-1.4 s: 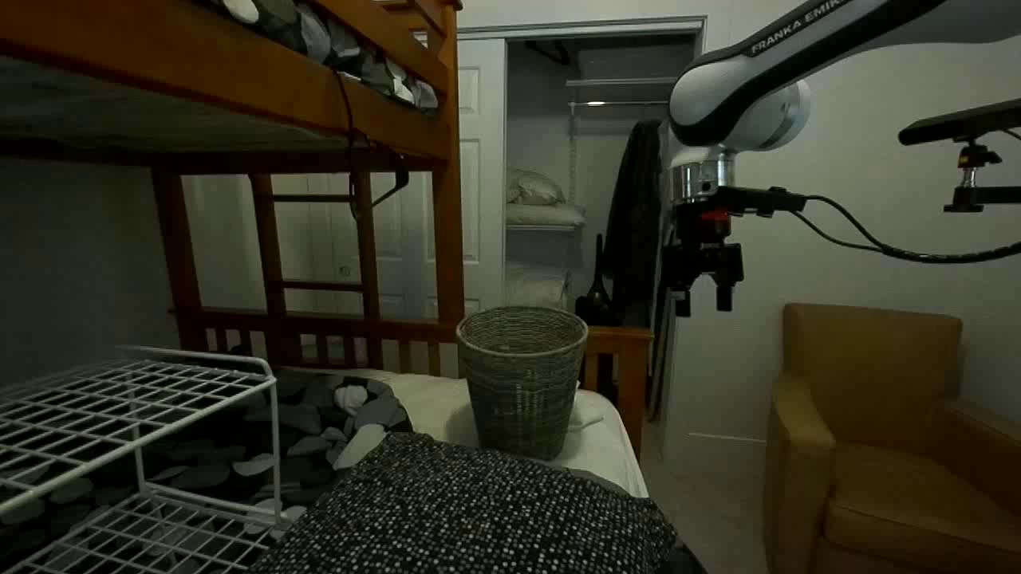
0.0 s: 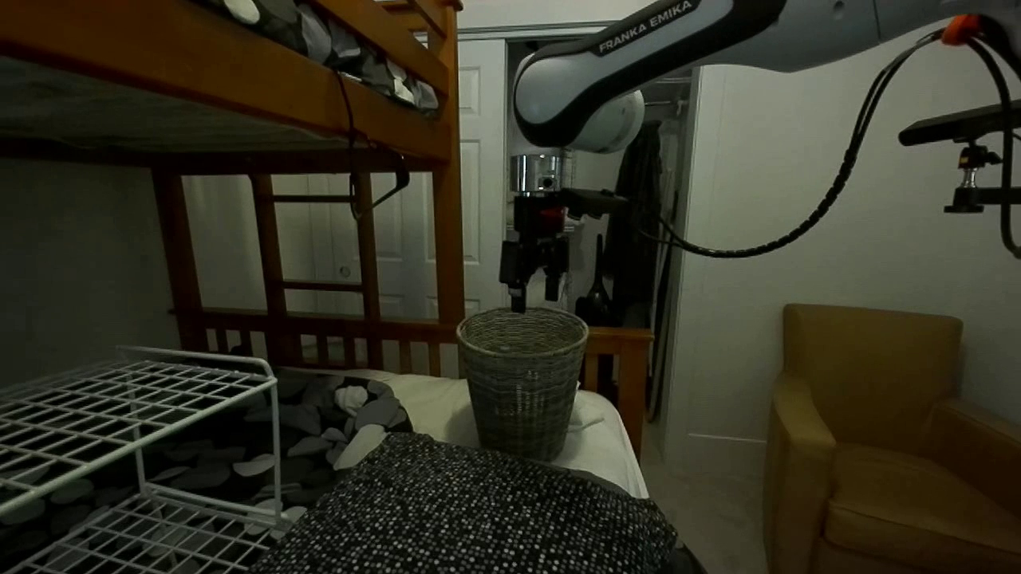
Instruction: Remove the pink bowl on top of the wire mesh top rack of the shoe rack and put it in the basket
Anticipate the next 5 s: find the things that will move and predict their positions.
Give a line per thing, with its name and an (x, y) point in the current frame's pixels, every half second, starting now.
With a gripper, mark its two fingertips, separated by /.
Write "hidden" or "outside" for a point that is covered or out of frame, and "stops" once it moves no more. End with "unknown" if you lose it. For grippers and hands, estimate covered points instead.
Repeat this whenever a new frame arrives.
gripper: (551, 300)/(522, 312) (540, 299)/(511, 312) (401, 294)/(365, 314) (326, 288)/(278, 312) (295, 283)/(240, 309) (185, 260)/(85, 299) (161, 280)/(50, 330) (131, 284)/(13, 331) (73, 305)/outside (7, 356)/outside outside

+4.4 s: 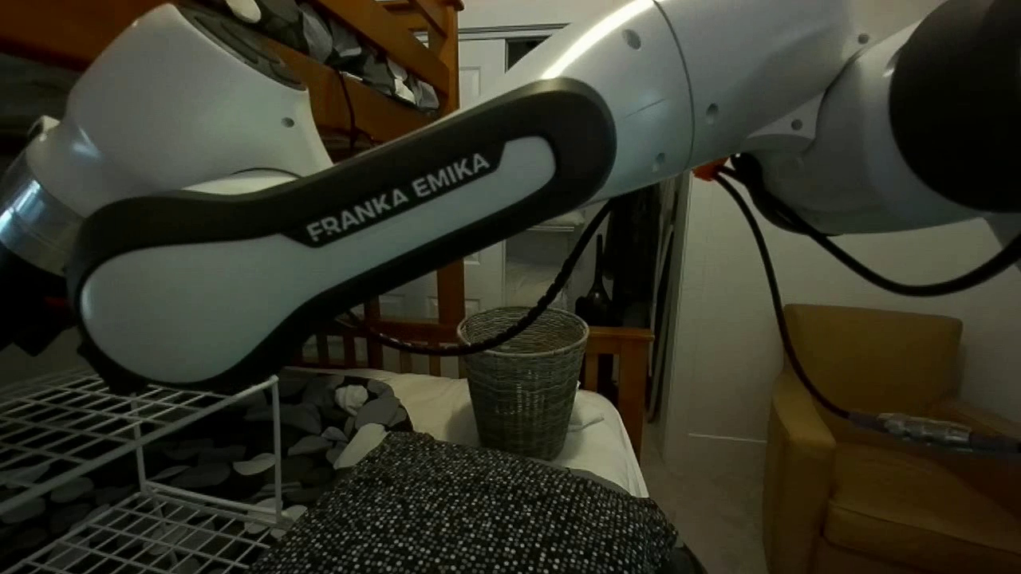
pink bowl: hidden hidden hidden hidden hidden (28, 306) (107, 310) (264, 316) (334, 317) (451, 305) (521, 286)
gripper: (21, 346)/outside outside outside outside outside (112, 287)/(102, 289) (184, 294)/(176, 296) (358, 295)/(351, 298) (404, 296)/(397, 298) (500, 296)/(494, 297) (583, 281)/(578, 282)

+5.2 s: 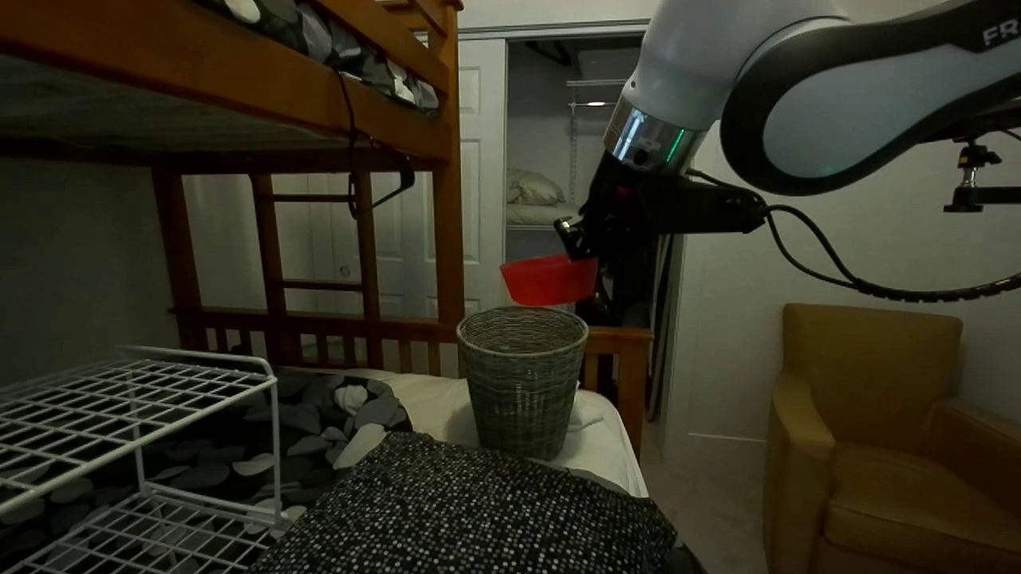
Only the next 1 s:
pink bowl: (549, 279) (617, 279) (570, 274)
gripper: (583, 282)/(578, 282) (650, 278)/(647, 279) (596, 271)/(593, 272)

